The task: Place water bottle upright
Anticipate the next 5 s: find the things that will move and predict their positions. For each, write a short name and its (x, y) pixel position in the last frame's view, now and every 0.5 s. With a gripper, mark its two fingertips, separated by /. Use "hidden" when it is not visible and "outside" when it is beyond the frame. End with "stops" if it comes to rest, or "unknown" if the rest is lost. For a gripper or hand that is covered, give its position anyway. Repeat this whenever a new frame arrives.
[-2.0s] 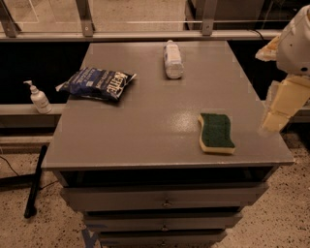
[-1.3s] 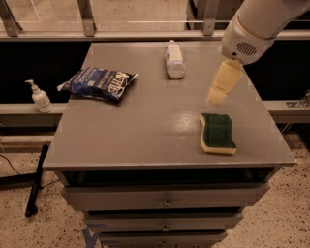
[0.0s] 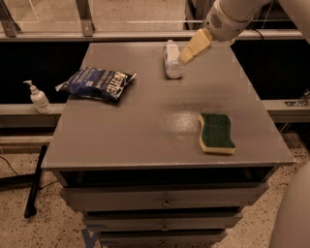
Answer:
robot gripper with yellow fingers: (179, 63)/(229, 45) (173, 61)/(224, 45) (157, 53)/(212, 46) (140, 49)/(196, 52) (138, 52)/(193, 57) (144, 56)/(197, 59) (151, 58)/(204, 58) (151, 57)/(203, 57) (151, 57)/(201, 57) (152, 58)/(199, 58) (153, 58)/(196, 58)

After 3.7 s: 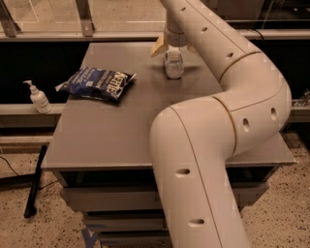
clear plastic water bottle: (173, 60) (173, 60) (173, 60) (174, 60) (178, 61) (177, 59) (176, 58) (173, 58) (171, 71) (171, 85) (172, 88)
robot gripper with yellow fingers: (151, 57)/(203, 57) (152, 57)/(200, 57) (152, 58)/(198, 58) (156, 59)/(194, 58) (165, 62)/(188, 58) (163, 62)/(187, 56) (160, 62)/(186, 53) (155, 61)/(183, 52) (153, 73)/(182, 64) (154, 87)/(183, 78) (154, 90)/(185, 81)

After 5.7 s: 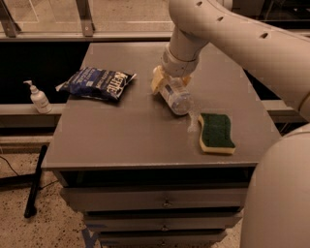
clear plastic water bottle: (173, 92) (172, 92) (172, 93) (172, 93) (172, 93) (177, 90) (182, 86) (189, 82) (196, 77) (207, 68) (215, 57)
robot gripper with yellow fingers: (154, 93)/(186, 84) (148, 91)/(192, 80) (141, 88)/(198, 76) (139, 90)/(194, 72) (146, 92)/(187, 74) (157, 89)/(183, 76) (163, 84)/(184, 72) (171, 77)/(190, 69) (180, 71)/(197, 66) (192, 60)/(207, 58) (202, 45)/(213, 44)

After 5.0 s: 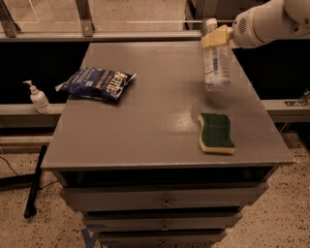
clear plastic water bottle: (215, 57) (213, 50) (213, 47) (214, 44) (208, 40) (202, 38) (200, 41) (203, 44) (205, 46) stops
robot gripper with yellow fingers: (202, 45)/(213, 44) (202, 39)/(210, 37) (202, 35)/(210, 33) (204, 32)/(211, 29) (200, 30)/(209, 23) (194, 32)/(206, 18) (190, 44)/(205, 20) (194, 47)/(208, 24) (195, 47)/(210, 26) (196, 47)/(211, 27) (198, 47)/(212, 28)

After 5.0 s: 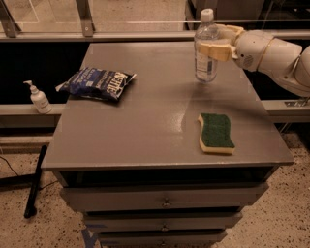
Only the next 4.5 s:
clear plastic water bottle: (206, 47) (207, 48) (209, 49) (210, 51) (211, 53) (213, 54) stops
robot gripper with yellow fingers: (198, 47)/(212, 28) (199, 47)/(213, 28) (200, 48)/(214, 30) (202, 49)/(216, 32) (203, 51)/(217, 34) (205, 52)/(219, 35) (207, 51)/(221, 35) (203, 60)/(230, 31) (206, 65)/(242, 29) (227, 60)/(272, 15)

